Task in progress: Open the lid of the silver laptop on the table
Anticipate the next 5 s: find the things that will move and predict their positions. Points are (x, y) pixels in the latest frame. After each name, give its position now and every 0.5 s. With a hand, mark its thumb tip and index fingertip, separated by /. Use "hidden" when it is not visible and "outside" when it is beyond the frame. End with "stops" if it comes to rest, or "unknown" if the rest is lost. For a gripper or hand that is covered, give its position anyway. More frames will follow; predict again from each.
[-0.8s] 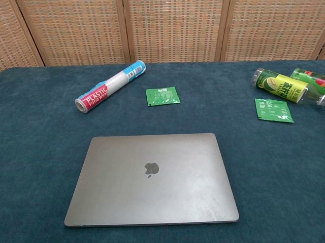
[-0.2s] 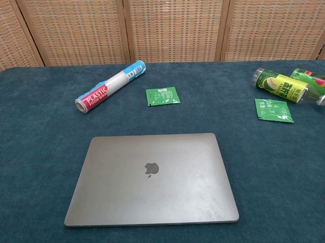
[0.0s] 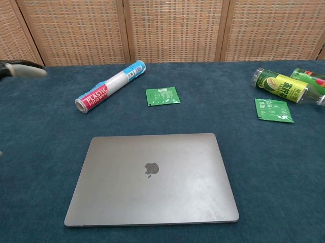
silver laptop: (152, 177) (152, 177) (152, 177) (152, 177) (152, 177) (152, 177) (153, 175) (155, 171) (157, 158) (158, 149) (158, 148)
left robot hand: (1, 154)/(46, 73) (107, 202)/(168, 131) (135, 225)/(191, 167) (144, 231)/(194, 178) (147, 229)/(193, 178) (151, 227)/(196, 174) (153, 225)/(196, 177) (155, 215)/(196, 175) (157, 179)/(195, 148) (158, 143)/(194, 113) (159, 129)/(194, 99)

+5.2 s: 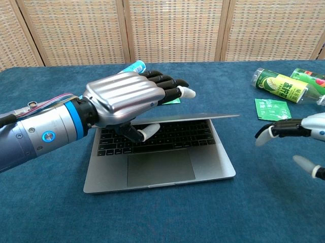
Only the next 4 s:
silver laptop: (158, 147) (158, 148) (158, 147) (156, 137) (154, 120) (153, 116) stops
left robot hand: (159, 126)/(195, 95) (160, 127)/(196, 97) (159, 122)/(194, 92) (149, 102)/(181, 73) (124, 66)/(149, 38) (111, 55)/(134, 31) (99, 46)/(119, 22) (85, 23)/(104, 0) outside
right robot hand: (294, 157)/(257, 145) (257, 172)/(229, 166) (240, 178)/(215, 173) (235, 179)/(211, 175) (232, 179)/(210, 176) (232, 180)/(210, 177) (233, 173)/(211, 171) (249, 136)/(224, 128) (319, 71)/(295, 45)

